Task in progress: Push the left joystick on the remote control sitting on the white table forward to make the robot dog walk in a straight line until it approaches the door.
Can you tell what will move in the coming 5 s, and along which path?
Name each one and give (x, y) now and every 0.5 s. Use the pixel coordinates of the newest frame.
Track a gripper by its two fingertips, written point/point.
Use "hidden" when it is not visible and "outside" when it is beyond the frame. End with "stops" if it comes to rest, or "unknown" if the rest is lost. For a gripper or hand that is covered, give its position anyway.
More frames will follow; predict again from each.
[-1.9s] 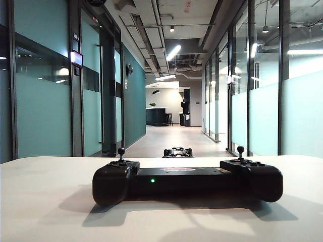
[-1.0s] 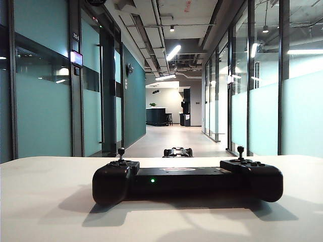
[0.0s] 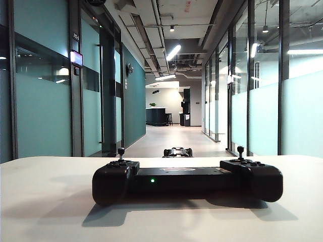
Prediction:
black remote control: (188, 180) (188, 180) (188, 180) (188, 180) (188, 180) (188, 180) (187, 181) (192, 180) (201, 178) (201, 176) (197, 175)
robot's left gripper: outside (38, 14)/(38, 14) (85, 39)/(85, 39) (99, 49)/(99, 49) (102, 47)/(102, 47) (103, 45)/(103, 45) (103, 45)/(103, 45) (105, 44)/(105, 44) (108, 61)/(108, 61) (117, 107)/(117, 107) (132, 127)/(132, 127)
robot's right gripper: outside outside (273, 74)/(273, 74) (245, 134)/(284, 143) (234, 166)/(281, 173) (227, 190)/(273, 194) (235, 195)/(266, 197) (239, 195)/(266, 197) (251, 189)/(281, 191) (254, 191)/(284, 193) (245, 192)/(274, 195)

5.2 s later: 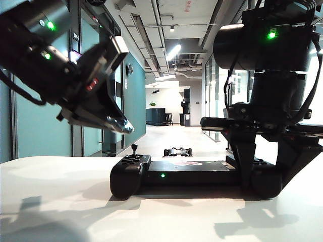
robot dog: (178, 153) (178, 153) (178, 153) (178, 153) (178, 151) (178, 146) (178, 142) (178, 138) stops
robot's left gripper: (134, 133)/(134, 133) (142, 151)/(142, 151) (147, 155)/(147, 155) (148, 157)/(148, 157) (148, 155)/(148, 155) (148, 155)/(148, 155) (148, 155)/(148, 155) (148, 155)/(148, 155) (144, 116)/(144, 116) (79, 20)/(79, 20) outside
robot's right gripper: (245, 192)/(274, 195) (246, 193)/(275, 195) (245, 194)/(274, 196) (245, 194)/(274, 196) (245, 194)/(274, 196) (245, 194)/(274, 196) (245, 194)/(274, 196) (245, 194)/(274, 196) (245, 194)/(274, 196) (245, 194)/(275, 196) (245, 175)/(285, 175)

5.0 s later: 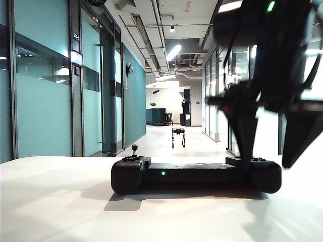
robot's right gripper: (245, 174)/(285, 174) (280, 95)/(280, 95) (300, 54)/(300, 54) (308, 50)/(308, 50) (316, 60)/(316, 60) outside stops

